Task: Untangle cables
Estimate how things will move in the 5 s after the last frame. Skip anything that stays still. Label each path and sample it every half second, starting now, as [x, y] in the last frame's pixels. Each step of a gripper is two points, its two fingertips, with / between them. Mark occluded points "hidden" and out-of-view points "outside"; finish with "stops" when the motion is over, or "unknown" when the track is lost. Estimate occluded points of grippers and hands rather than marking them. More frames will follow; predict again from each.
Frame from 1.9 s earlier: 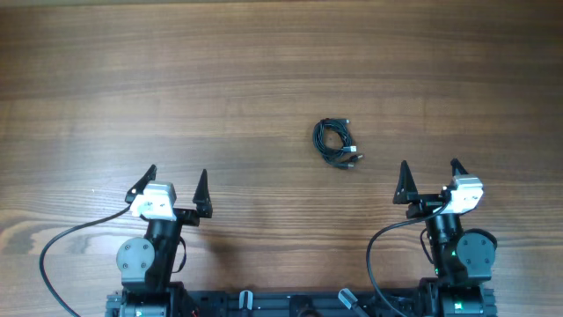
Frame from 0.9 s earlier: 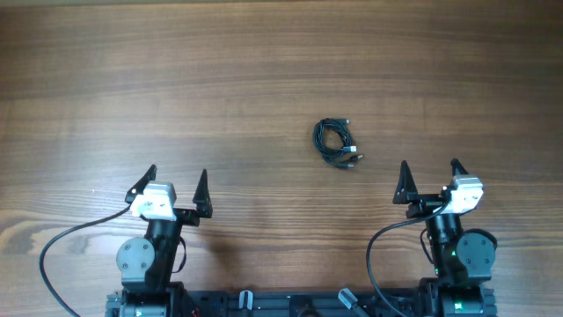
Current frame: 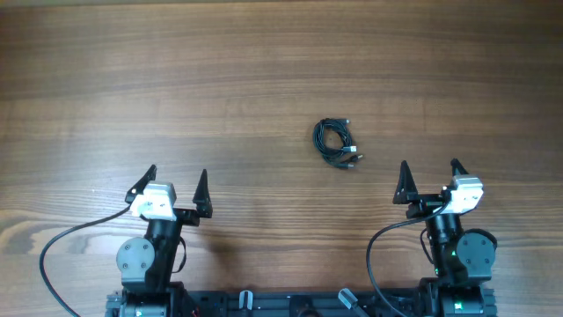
black cable bundle: [335, 143] [335, 143] [335, 143] [335, 143] [335, 143] [335, 143] [335, 143] [335, 143] [335, 144] [335, 145] [321, 151]
robot's left gripper: [156, 166]/[203, 170] [156, 166]/[203, 170] [156, 166]/[203, 170] [156, 166]/[203, 170] [156, 165]/[202, 168] [157, 162]/[202, 165] [181, 110]/[222, 114] [287, 114]/[321, 124] [303, 136]/[325, 135] [312, 144]/[325, 142] [304, 143]/[304, 143]

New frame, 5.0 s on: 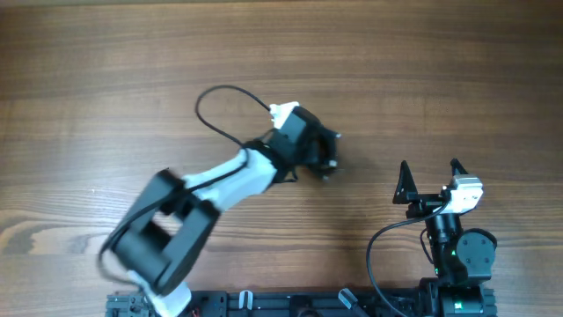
black cable bundle: [321, 151] [281, 183] [265, 168] [267, 157] [280, 149] [299, 149] [305, 155] [305, 147] [301, 138] [291, 136] [277, 135]
robot's left gripper: [304, 143]/[304, 143] [275, 167]/[276, 167] [258, 155]/[258, 155] [252, 141]/[252, 141] [264, 140]/[264, 140] [282, 136]/[282, 136] [298, 145]/[298, 145] [303, 143]/[303, 143] [271, 129]/[271, 129] [242, 133]/[242, 133] [248, 122]/[248, 122]
robot's right gripper: [404, 162]/[451, 160] [404, 162]/[451, 160] [401, 162]/[445, 160] [386, 167]/[393, 177] [354, 138]/[360, 152] [303, 147]/[307, 158] [306, 138]/[309, 145] [309, 136]/[309, 136] [340, 124]/[340, 124] [376, 117]/[375, 120] [319, 142]/[324, 148]

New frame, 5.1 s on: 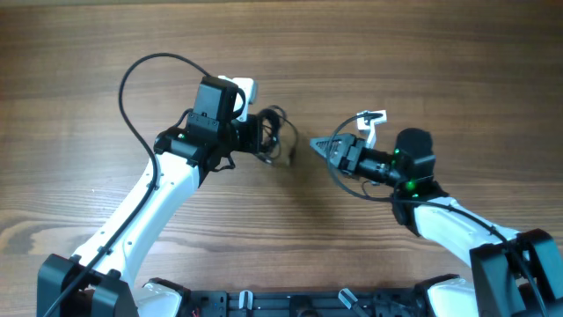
black cable bundle: [274, 135] [284, 137] [294, 139] [304, 142] [272, 129] [255, 124] [289, 145] [293, 146] [293, 144] [276, 128] [271, 121]
robot's left gripper: [259, 126]/[259, 126] [284, 138]/[284, 138] [288, 141]/[288, 141] [271, 143]/[271, 143] [227, 120]/[227, 120] [246, 124]/[246, 124] [274, 144]/[274, 144] [281, 144]/[281, 144] [271, 143]/[271, 143] [230, 126]/[230, 126] [241, 115]/[241, 115]
robot's right gripper: [312, 142]/[318, 149] [310, 136]/[315, 142] [304, 138]/[304, 138] [332, 111]/[332, 111] [332, 143]/[332, 149] [307, 144]/[313, 164] [313, 142]/[318, 154] [307, 156]/[308, 162] [329, 104]/[329, 104] [368, 114]/[368, 114] [350, 137]/[351, 157]

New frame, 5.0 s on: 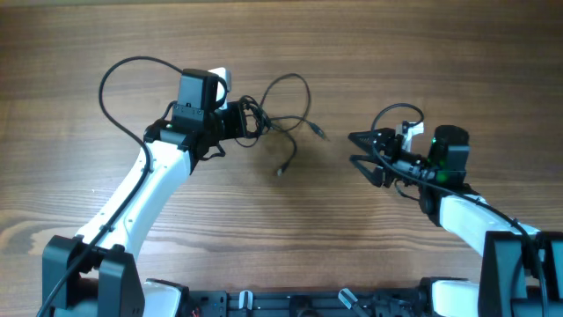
black cable bundle: [271, 121] [287, 129] [290, 141] [290, 150] [302, 150] [304, 150] [299, 155] [294, 160] [289, 166] stops
robot's left gripper: [241, 115]/[241, 115] [285, 129]/[285, 129] [254, 120]/[254, 120] [272, 134]/[272, 134] [261, 126]/[262, 126] [261, 132]/[276, 129] [267, 127]/[287, 132] [252, 126]/[276, 134] [256, 129]/[277, 144] [265, 137]/[275, 145] [220, 129]/[225, 128]
robot's right gripper: [350, 137]/[351, 157] [314, 145]/[322, 169] [334, 131]/[341, 147] [304, 141]/[314, 142] [306, 147]/[307, 147] [314, 150]/[315, 151] [306, 163]/[307, 164] [301, 169]/[302, 170] [301, 169]/[302, 170] [298, 173]/[298, 173] [297, 175]/[298, 175]

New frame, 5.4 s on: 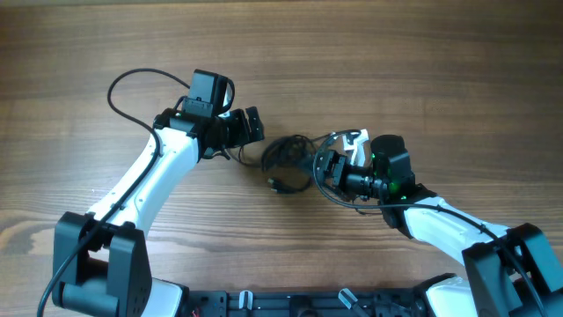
black cable bundle: [289, 159] [292, 159] [288, 157] [280, 135] [292, 149] [339, 159] [337, 158] [339, 160] [338, 160] [326, 156] [298, 156]
robot's left gripper: [224, 139]/[262, 128] [265, 143]/[287, 141] [278, 147]/[280, 148] [259, 118]/[259, 118] [280, 131]/[280, 131] [224, 112]/[224, 112] [253, 129]/[265, 126] [291, 154]/[301, 149] [312, 174]/[312, 174] [246, 141]/[246, 141] [231, 127]/[231, 127]
robot's right gripper: [299, 164]/[316, 178] [326, 143]/[343, 159] [328, 158]/[348, 176] [323, 152]/[339, 161] [289, 153]/[306, 158] [366, 159]/[366, 159] [356, 155]/[357, 155] [352, 156]/[352, 156] [352, 155]/[353, 155] [359, 162]/[360, 162] [351, 147]/[372, 152]

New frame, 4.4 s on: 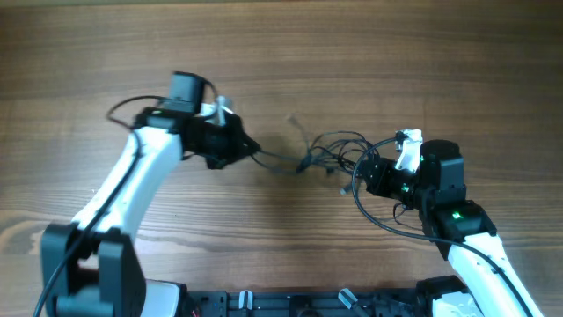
black cable bundle: [332, 156] [304, 156] [298, 154] [299, 156] [299, 157] [299, 157] [324, 169] [343, 180] [342, 180] [343, 180] [330, 166]
robot's left gripper: [258, 149]/[258, 148] [228, 131]/[228, 131] [244, 126]/[244, 126] [254, 129]/[254, 129] [254, 129]/[254, 129] [252, 128]/[252, 128] [132, 106]/[132, 106] [95, 118]/[96, 116] [222, 126]/[244, 110] [303, 189]/[330, 169] [335, 193]/[336, 193]
robot's right gripper: [362, 165]/[363, 165] [355, 148]/[377, 153] [300, 163]/[312, 165] [280, 152]/[289, 154] [276, 158]/[282, 160] [292, 152]/[292, 152] [400, 138]/[400, 138] [438, 149]/[438, 149] [374, 160]/[399, 180] [391, 147]/[414, 173] [393, 170]/[419, 198]

